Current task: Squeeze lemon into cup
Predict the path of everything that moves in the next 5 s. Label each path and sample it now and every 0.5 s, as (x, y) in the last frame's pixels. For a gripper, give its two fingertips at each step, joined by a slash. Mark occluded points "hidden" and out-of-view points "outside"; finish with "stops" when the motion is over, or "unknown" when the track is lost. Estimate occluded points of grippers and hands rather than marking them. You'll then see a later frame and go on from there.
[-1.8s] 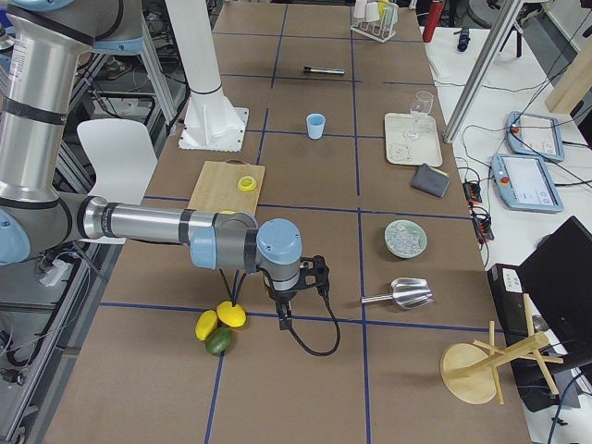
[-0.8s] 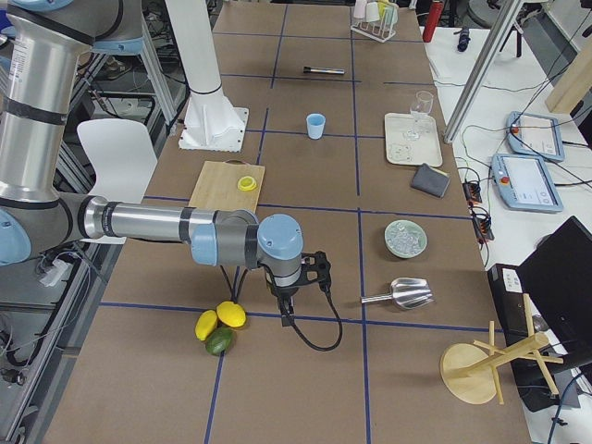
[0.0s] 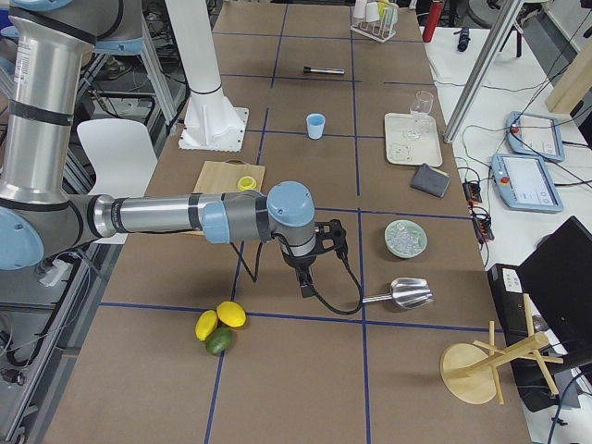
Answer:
yellow lemon slice: (247, 182) hidden (247, 182) (247, 182) (247, 182) (247, 182) (247, 182) (247, 182) (247, 182) (249, 173) (252, 163)
robot's right gripper: (302, 259)/(308, 290) (312, 227)/(325, 254) (301, 179)/(307, 200) (278, 158)/(275, 177) (257, 161)/(253, 179) (252, 170)/(248, 187) (251, 173)/(247, 191) (249, 174)/(246, 192) (251, 179)/(249, 192) (251, 179)/(249, 190) (251, 167)/(249, 178)

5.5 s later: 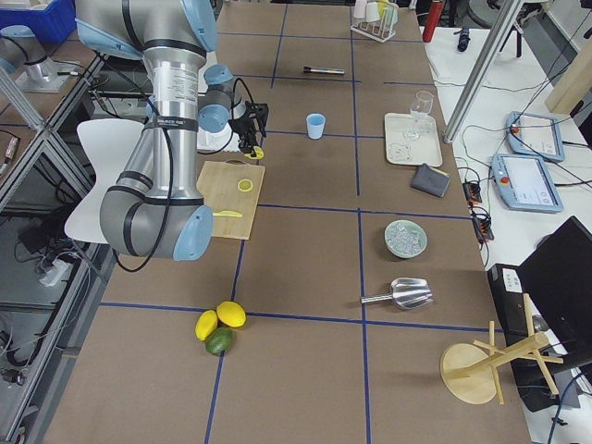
yellow lemon slice: (254, 153) (274, 132) (294, 112) (305, 110) (315, 112) (316, 116) (316, 120) stops
robot's right gripper: (256, 149)/(254, 157) (267, 121)/(265, 128) (294, 106)/(292, 113) (313, 100)/(312, 106) (318, 108)/(317, 113) (317, 115)/(317, 116) (317, 116)/(317, 117) (317, 111)/(316, 118) (325, 109)/(325, 122) (346, 127)/(351, 142) (359, 177)/(368, 197)

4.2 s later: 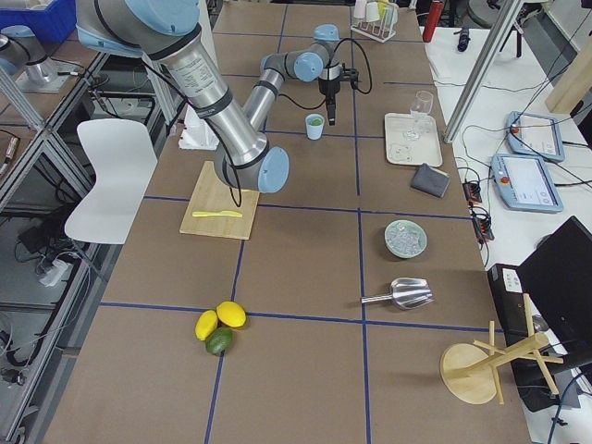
robot's left gripper: outside outside outside (353, 2)/(343, 7) (348, 28)/(342, 34) (340, 54)/(339, 60) (336, 65)/(334, 71) (334, 69)/(332, 75) (334, 71)/(332, 77) (333, 73)/(332, 76) (336, 70)/(335, 73)
robot's right gripper: (331, 113)/(332, 126) (353, 139)/(359, 155) (356, 202)/(363, 224) (335, 253)/(338, 283) (320, 266)/(324, 297) (318, 269)/(322, 300) stops

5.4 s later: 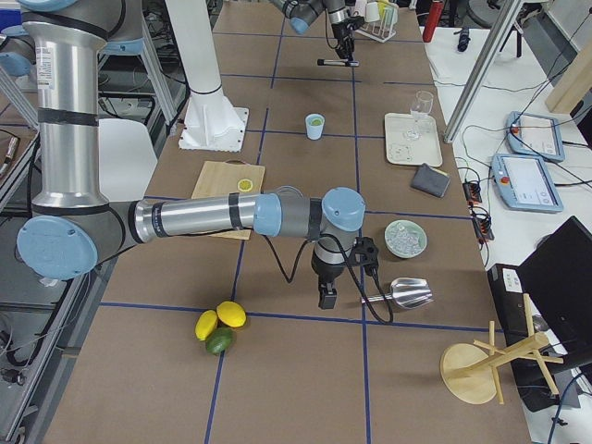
metal muddler with black tip: (338, 63) (350, 58) (345, 63) (338, 70) (332, 78) (327, 93) (322, 103) (322, 101) (321, 97) (324, 93) (331, 89)
robot's left gripper: (348, 66)/(345, 68) (360, 57)/(355, 59) (357, 48)/(351, 50) (346, 52)/(340, 53) (338, 69)/(332, 70) (333, 85)/(327, 86) (329, 94)/(323, 95) (325, 101)/(320, 102) (325, 98)/(319, 99) (333, 79)/(327, 80) (343, 75)/(338, 77)

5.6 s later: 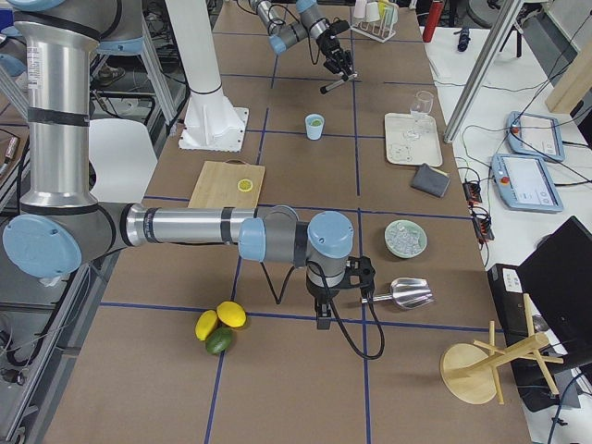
metal muddler with black tip: (339, 83) (336, 70) (333, 63) (327, 65) (327, 67) stops
robot's left gripper: (349, 80)/(344, 82) (351, 66)/(349, 69) (342, 66)/(342, 70) (336, 66)/(336, 70) (336, 68)/(336, 72) (337, 68)/(336, 74) (344, 50)/(342, 63) outside/(354, 9) outside outside outside
robot's right gripper: (320, 290)/(321, 324) (326, 297)/(329, 331) (332, 292)/(334, 326) (334, 291)/(336, 324) stops

